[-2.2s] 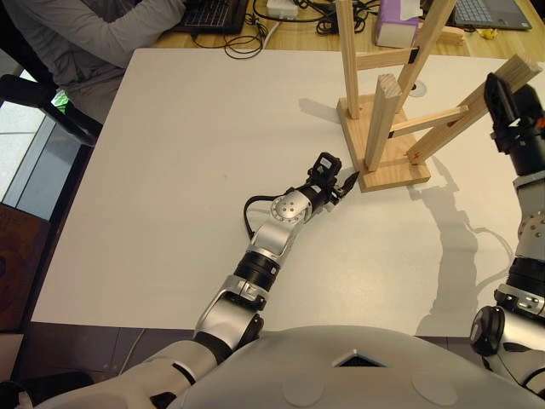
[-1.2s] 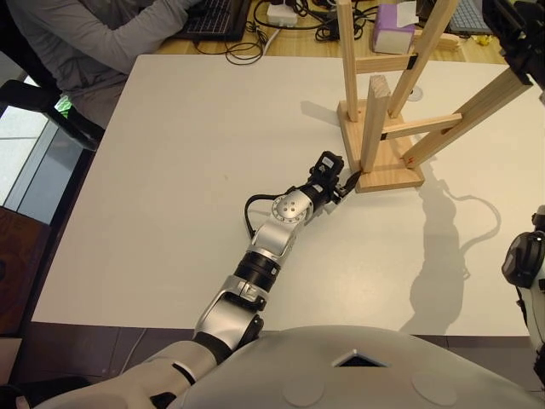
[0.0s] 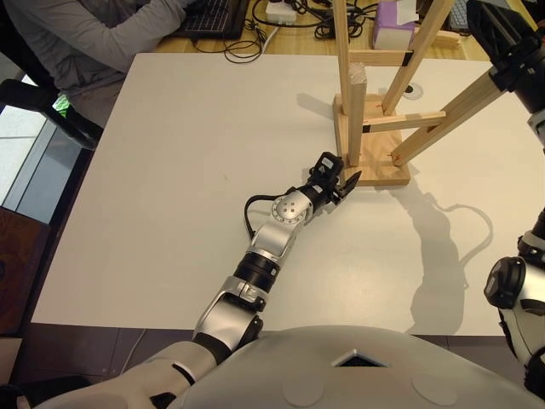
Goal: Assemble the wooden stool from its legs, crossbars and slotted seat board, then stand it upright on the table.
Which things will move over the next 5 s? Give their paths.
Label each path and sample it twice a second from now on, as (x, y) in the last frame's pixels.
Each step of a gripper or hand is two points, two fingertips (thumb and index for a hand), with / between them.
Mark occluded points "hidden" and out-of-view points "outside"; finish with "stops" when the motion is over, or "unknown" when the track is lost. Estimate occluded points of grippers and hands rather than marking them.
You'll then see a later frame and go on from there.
left gripper: (338, 158)/(362, 170) (336, 159)/(359, 172) (337, 161)/(360, 175) (337, 162)/(359, 176) (337, 162)/(359, 175) (336, 161)/(359, 174) (336, 161)/(359, 174) (336, 160)/(359, 174) (335, 160)/(359, 174) (334, 161)/(358, 174) (328, 169)/(351, 181)
right gripper: (468, 2)/(475, 0) outside (384, 96)/(389, 95) (398, 63)/(404, 62) (384, 101)/(388, 99) outside outside outside outside outside (417, 149)/(425, 142)

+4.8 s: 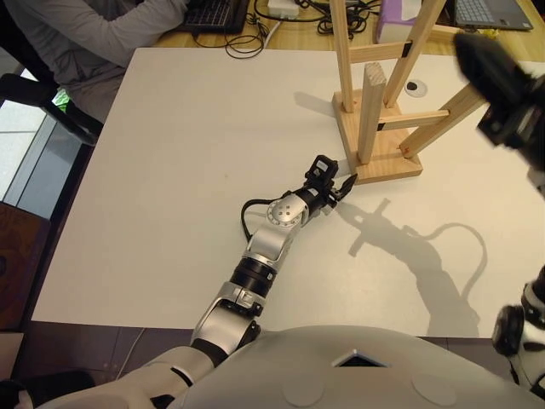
wooden stool: (396, 101) (395, 101) (395, 101) (395, 100) (394, 96) (393, 92) (392, 90) (390, 89) (398, 95) (410, 113) (422, 133)
left gripper: (333, 161)/(357, 174) (317, 172)/(339, 183) (306, 171)/(328, 180) (307, 169)/(329, 178) (306, 167)/(327, 176) (304, 165)/(325, 173) (303, 163)/(325, 172) (305, 163)/(327, 171) (302, 161)/(324, 169) (302, 151)/(323, 157) (302, 138)/(322, 144)
right gripper: (455, 37)/(463, 33) (383, 192)/(396, 182) (358, 161)/(379, 146) (365, 157)/(388, 143) (400, 158)/(423, 147) (435, 160)/(458, 152) (426, 141)/(449, 130) (400, 148)/(420, 133) (395, 174)/(409, 159) (425, 211)/(435, 196) (463, 250)/(470, 236)

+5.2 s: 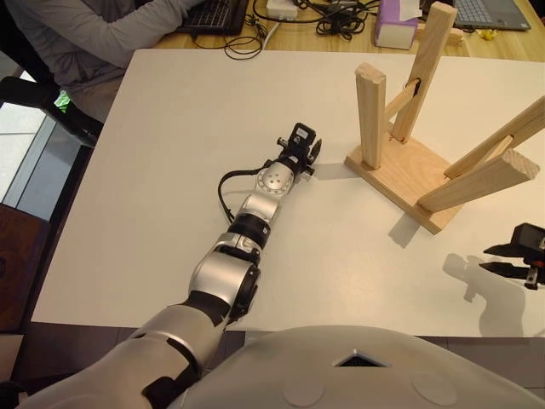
wooden stool: (427, 141) (425, 143) (428, 144) (439, 142) (445, 141) (436, 138) (403, 134) (366, 134) (351, 134) stops
left gripper: (302, 133)/(321, 139) (328, 150)/(333, 154) (341, 157)/(346, 161) (351, 166)/(355, 169) (349, 164)/(354, 167) (349, 169)/(353, 172) (322, 173)/(326, 176) (294, 181)/(297, 184) (279, 183)/(281, 186) (280, 185)/(283, 188) (282, 187)/(284, 191)
right gripper: (479, 265)/(484, 251) (456, 241)/(459, 237) (449, 233)/(451, 228) (467, 220)/(470, 216) (479, 208)/(482, 204) (471, 199)/(473, 194) (442, 190)/(444, 185) (413, 186)/(415, 182) (409, 192)/(411, 188) (411, 197)/(413, 193) (399, 200)/(401, 196)
person's hand: outside outside outside outside (142, 15)/(148, 34) (151, 12)/(166, 33) (156, 9)/(175, 30) outside outside outside outside

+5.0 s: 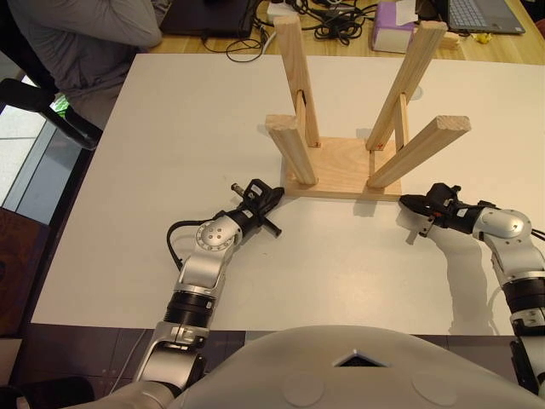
wooden stool: (351, 134) (351, 136) (362, 128) (363, 123) (364, 119) (365, 114) (364, 115) (362, 117) (360, 122) (359, 127) (359, 129)
left gripper: (282, 187)/(284, 191) (282, 189)/(284, 193) (285, 187)/(287, 190) (285, 181)/(286, 185) (284, 176)/(286, 180) (284, 171)/(285, 175) (282, 164)/(285, 168) (281, 157)/(283, 161) (279, 151)/(282, 155) (278, 148)/(281, 152) (276, 145)/(278, 149)
right gripper: (399, 200)/(401, 196) (400, 203)/(402, 199) (410, 206)/(411, 202) (414, 202)/(416, 197) (419, 197)/(422, 193) (424, 193)/(427, 188) (429, 186)/(431, 182) (432, 180)/(435, 175) (434, 175)/(437, 170) stops

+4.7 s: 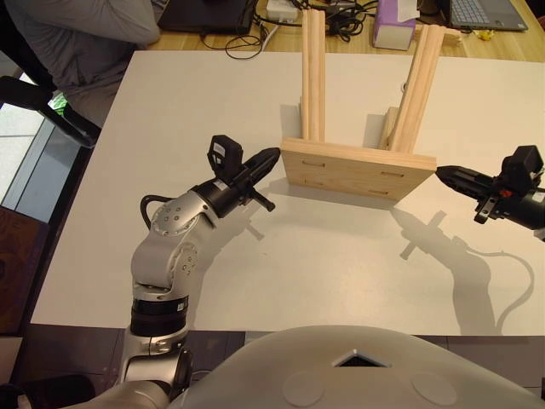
left gripper: (278, 147)/(280, 152) (274, 146)/(276, 150) (276, 154)/(279, 158) (286, 165)/(289, 169) (287, 168)/(289, 172) (286, 171)/(289, 175) (281, 171)/(284, 175) (287, 176)/(290, 179) stops
right gripper: (435, 171)/(438, 167) (439, 173)/(442, 169) (435, 187)/(437, 183) (413, 202)/(415, 198) (411, 199)/(413, 195) (410, 196)/(412, 192) (410, 196)/(412, 192) (410, 196)/(412, 192) (410, 196)/(413, 192) (409, 198)/(412, 193) (408, 200)/(410, 196)

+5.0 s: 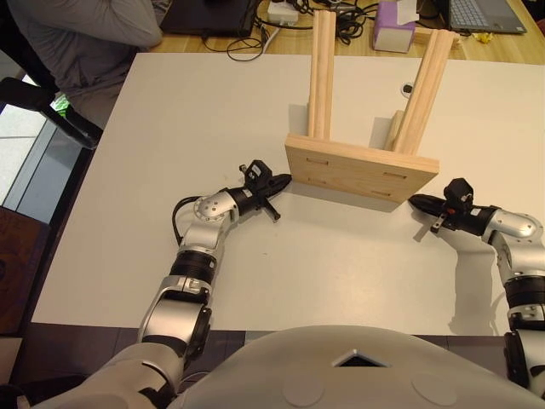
wooden stool: (363, 130) (362, 132) (361, 134) (363, 131) (369, 120) (372, 107) (375, 96) (377, 84) (376, 74) (372, 76) (369, 88)
left gripper: (290, 174)/(292, 177) (289, 178)/(291, 182) (289, 183)/(291, 186) (288, 183)/(290, 187) (287, 177)/(290, 181) (286, 167)/(289, 171) (283, 151)/(285, 155) (279, 132)/(281, 136) (276, 113)/(278, 118) (273, 99)/(275, 103) (271, 88)/(273, 92)
right gripper: (408, 200)/(410, 196) (409, 201)/(411, 197) (410, 202)/(412, 197) (414, 201)/(416, 195) (422, 195)/(424, 190) (431, 181)/(434, 176) (438, 171)/(441, 165) (447, 158)/(450, 152) (457, 142)/(461, 135) (465, 129)/(469, 122) (470, 120)/(475, 114)

